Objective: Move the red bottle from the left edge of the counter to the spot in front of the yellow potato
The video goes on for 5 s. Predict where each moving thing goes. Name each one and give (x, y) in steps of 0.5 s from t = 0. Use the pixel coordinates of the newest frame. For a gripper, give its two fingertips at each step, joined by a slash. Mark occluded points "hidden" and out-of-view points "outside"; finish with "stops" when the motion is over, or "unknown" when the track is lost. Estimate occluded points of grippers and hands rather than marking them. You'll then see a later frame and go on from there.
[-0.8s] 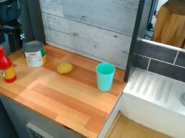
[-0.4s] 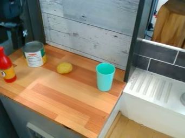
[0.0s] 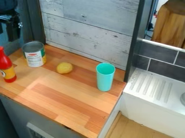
red bottle with orange label: (6, 66) (6, 66) (6, 66) (6, 66) (6, 66) (5, 61) (21, 63) (43, 67) (55, 74) (53, 81) (53, 81)
black robot gripper: (14, 41)/(0, 35) (4, 48)/(0, 41) (1, 53)/(0, 46) (3, 57)/(0, 51) (3, 58)/(0, 54) (1, 52)/(0, 49) (18, 54)/(15, 51) (40, 58)/(34, 55) (52, 65)/(44, 62) (50, 73)/(43, 69) (47, 71)/(37, 65)

